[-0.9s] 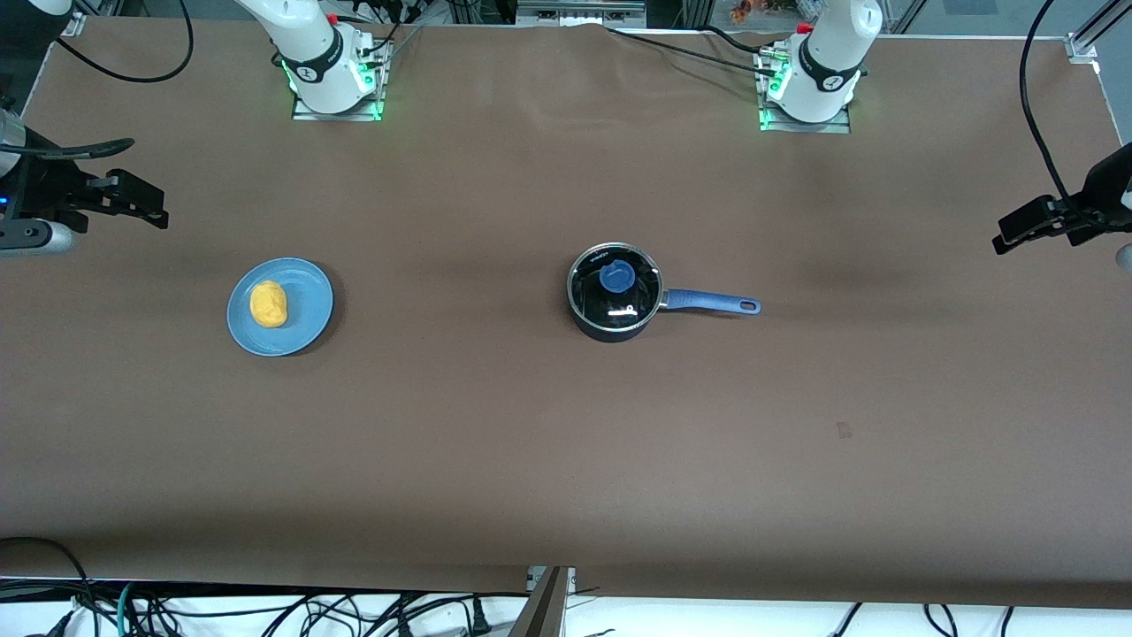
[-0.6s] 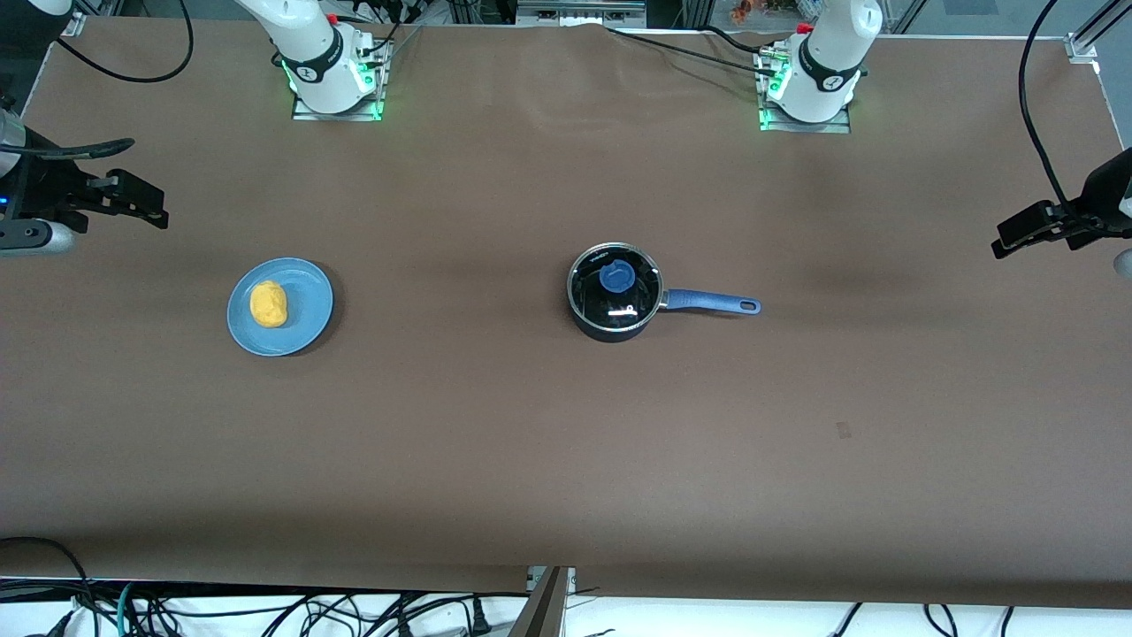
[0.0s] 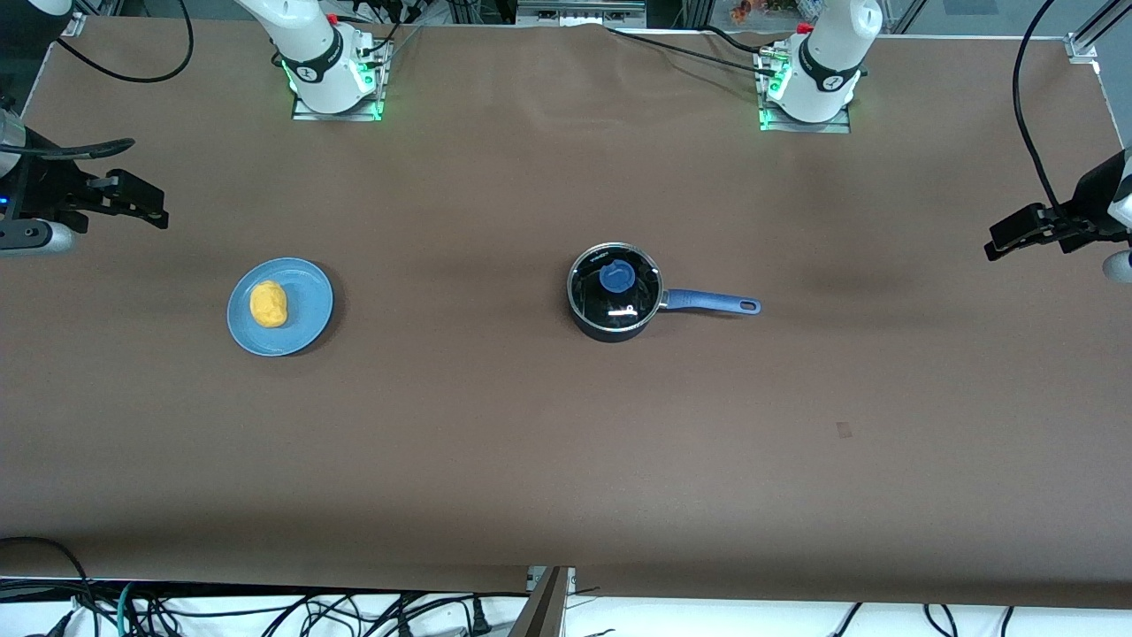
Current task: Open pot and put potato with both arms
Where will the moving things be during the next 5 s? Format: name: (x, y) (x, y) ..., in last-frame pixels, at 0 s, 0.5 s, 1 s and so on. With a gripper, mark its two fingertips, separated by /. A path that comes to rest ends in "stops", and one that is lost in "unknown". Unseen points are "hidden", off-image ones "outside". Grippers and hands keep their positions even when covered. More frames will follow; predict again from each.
robot's left gripper: (989, 254)/(1058, 246) (984, 254)/(1053, 247) (975, 256)/(1044, 249) (895, 270)/(960, 264) (721, 305)/(776, 296) (622, 284)/(674, 274) (603, 286)/(650, 271) (597, 288)/(643, 272) (599, 289)/(641, 274) (601, 289)/(639, 276) (604, 292)/(635, 281)
robot's right gripper: (89, 225)/(162, 222) (89, 226)/(162, 222) (91, 227)/(164, 224) (104, 256)/(169, 253) (168, 298)/(221, 295) (215, 318)/(263, 314) (227, 315)/(273, 311) (238, 318)/(283, 312) (254, 318)/(281, 314) stops

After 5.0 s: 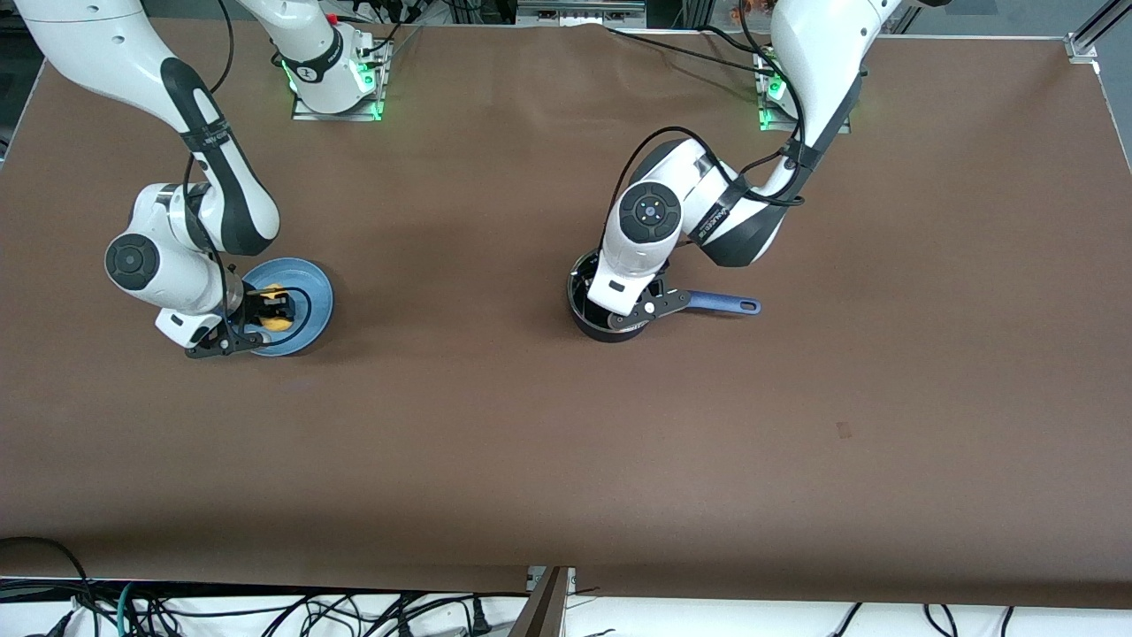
yellow potato: (274, 308) (279, 325) (358, 319) (466, 305) (571, 289) (611, 288) (615, 290) (614, 301) stops
glass lid with blue knob: (614, 287) (630, 290) (690, 290) (783, 300) (841, 310) (858, 303) (842, 306) stops
robot's left gripper: (604, 291)/(634, 281) (621, 293)/(653, 281) (665, 288)/(701, 273) (779, 306)/(818, 294) (839, 313)/(876, 308) (857, 301)/(891, 300) (838, 302)/(870, 303) (856, 318)/(906, 319) (915, 299)/(975, 295) (955, 266)/(1021, 260) (969, 262)/(1034, 254)
robot's right gripper: (260, 322)/(288, 317) (264, 339)/(292, 333) (319, 339)/(349, 336) (449, 316)/(479, 321) (556, 294)/(584, 304) (593, 296)/(620, 304) (596, 290)/(622, 297) (575, 294)/(620, 308) (475, 313)/(531, 321) (280, 319)/(347, 313) (129, 259)/(205, 256)

